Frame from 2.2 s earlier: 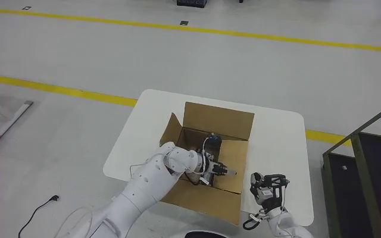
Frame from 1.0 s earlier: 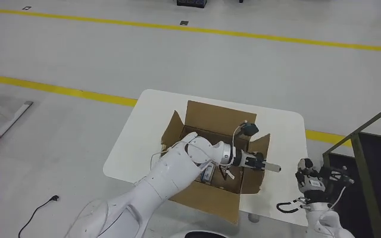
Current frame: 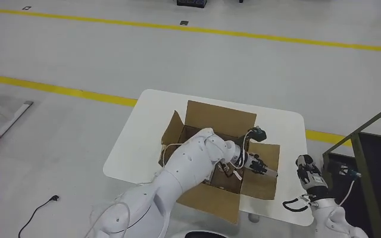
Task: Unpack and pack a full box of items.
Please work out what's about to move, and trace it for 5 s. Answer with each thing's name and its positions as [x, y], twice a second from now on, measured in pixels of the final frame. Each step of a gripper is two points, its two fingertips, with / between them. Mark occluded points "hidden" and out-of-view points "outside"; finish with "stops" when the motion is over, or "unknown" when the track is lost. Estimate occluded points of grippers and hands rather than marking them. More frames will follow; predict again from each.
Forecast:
cardboard box: [212, 161] [212, 161] [212, 161] [212, 161] [212, 161] [212, 161] [210, 158] [213, 151] stops
clear plastic bottle: hidden [198, 167] [198, 167] [198, 167] [198, 167] [198, 166] [197, 165] [201, 159] stops
white spray bottle: [210, 170] [210, 170] [210, 170] [210, 170] [210, 170] [210, 169] [209, 167] [215, 162] [214, 160] stops
green-handled adjustable wrench: hidden [204, 167] [204, 167] [204, 167] [204, 167] [204, 167] [203, 165] [207, 159] stops
round metal flange: [224, 167] [224, 167] [224, 167] [224, 167] [224, 167] [223, 167] [222, 163] [226, 159] stops
robot's left gripper: [254, 161]/[278, 177] [226, 131]/[249, 141] [208, 131]/[231, 141] [208, 133]/[232, 144] [208, 133]/[232, 144] [208, 133]/[232, 144] [208, 133]/[232, 144] [208, 133]/[232, 144] [208, 133]/[232, 144] [205, 142]/[229, 154] [194, 147]/[218, 162]
robot's right gripper: [298, 155]/[299, 155] [277, 148]/[277, 148] [254, 151]/[255, 151] [263, 163]/[263, 163] [279, 147]/[295, 149] [260, 164]/[276, 165] [265, 153]/[266, 154] [270, 141]/[270, 141] [268, 142]/[268, 142] [268, 150]/[269, 150] [270, 144]/[279, 152]

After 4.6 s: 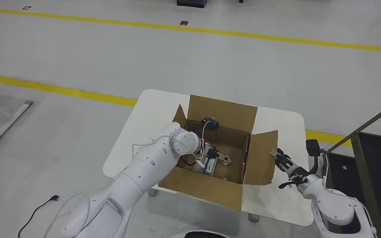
robot's left gripper: [202, 145]/[226, 159] [194, 147]/[218, 162] [190, 151]/[213, 167] [190, 153]/[213, 168] [191, 151]/[214, 166] [191, 151]/[214, 166] [191, 151]/[214, 166] [190, 150]/[213, 165] [191, 152]/[208, 163] [190, 156]/[208, 169] [193, 158]/[204, 166]
robot's right gripper: [269, 151]/[269, 151] [274, 141]/[285, 151] [285, 141]/[302, 147] [293, 144]/[293, 144] [292, 144]/[292, 144] [292, 144]/[292, 144] [292, 144]/[292, 144] [292, 144]/[292, 144] [292, 144]/[292, 144] [292, 144]/[292, 144] [284, 141]/[297, 147]

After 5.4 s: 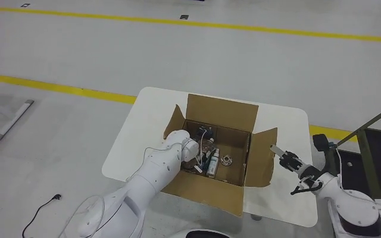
cardboard box: [216, 154] [217, 152] [217, 152] [225, 153] [232, 153] [239, 153] [241, 154] stops
clear plastic bottle: [204, 151] [208, 141] [209, 137] [197, 128] [185, 119] [173, 125] [163, 147] [157, 158] [151, 159] [151, 162] [151, 164]
white spray bottle: [213, 163] [213, 161] [213, 161] [220, 161] [228, 162] [234, 162] stops
green-handled adjustable wrench: [208, 160] [208, 158] [208, 158] [216, 158] [223, 158] [229, 158] stops
round metal flange: [226, 161] [226, 159] [226, 159] [234, 159] [241, 158] [247, 159] [250, 159] stops
robot's left gripper: [196, 153]/[207, 161] [200, 144]/[211, 152] [201, 141]/[213, 149] [200, 133]/[213, 141] [189, 120]/[203, 128] [157, 120]/[173, 126] [156, 152]/[170, 156] [150, 158]/[164, 162] [143, 159]/[156, 163] [143, 159]/[156, 163] [137, 158]/[162, 166]
robot's right gripper: [270, 147]/[284, 158] [262, 157]/[272, 161] [268, 155]/[269, 156] [281, 147]/[281, 147] [288, 142]/[288, 142] [294, 141]/[295, 141] [296, 146]/[296, 146] [296, 146]/[297, 146] [298, 146]/[298, 146] [295, 148]/[295, 148] [293, 141]/[307, 147]

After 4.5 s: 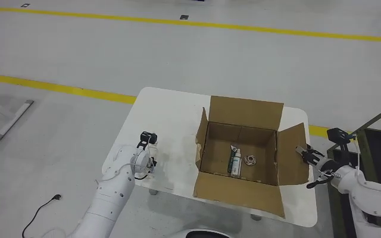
white spray bottle: [236, 163] [236, 163] [236, 163] [236, 163] [236, 163] [236, 163] [236, 163] [236, 163] [237, 162] [252, 134] [302, 129]
robot's left gripper: [143, 159]/[156, 163] [137, 158]/[162, 166] [139, 146]/[167, 154] [139, 142]/[168, 150] stops
robot's right gripper: [295, 148]/[295, 148] [293, 141]/[307, 147] [297, 122]/[301, 122] [266, 152]/[267, 152] [257, 154]/[257, 154] [238, 157]/[253, 158] [233, 163]/[249, 163] [230, 164]/[245, 164] [233, 161]/[241, 161] [247, 134]/[256, 135] [298, 125]/[303, 130]

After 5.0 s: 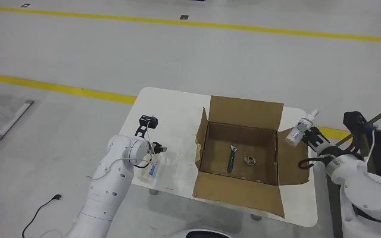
white spray bottle: [302, 129] [317, 166] [297, 194] [289, 199] [286, 199] [285, 199] [285, 199] hidden hidden hidden hidden
robot's right gripper: [298, 125]/[303, 130] [327, 162]/[334, 168] [290, 198]/[299, 200] [283, 197]/[291, 199] [284, 184]/[314, 191] [297, 138]/[329, 146] [252, 144]/[252, 144] [240, 152]/[241, 152] [235, 151]/[246, 151] [228, 154]/[240, 155] [225, 156]/[239, 157]

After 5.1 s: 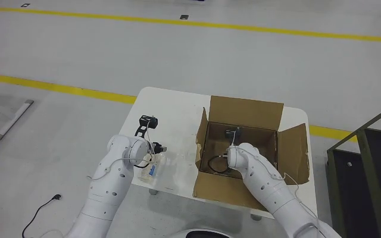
robot's right gripper: [225, 156]/[239, 157] [226, 157]/[237, 158] [230, 156]/[232, 156] [233, 145]/[233, 145] [234, 155]/[234, 155] [227, 152]/[242, 153] [223, 147]/[252, 146] [227, 157]/[259, 154] [223, 161]/[253, 157] [226, 161]/[244, 160] [226, 161]/[240, 160]

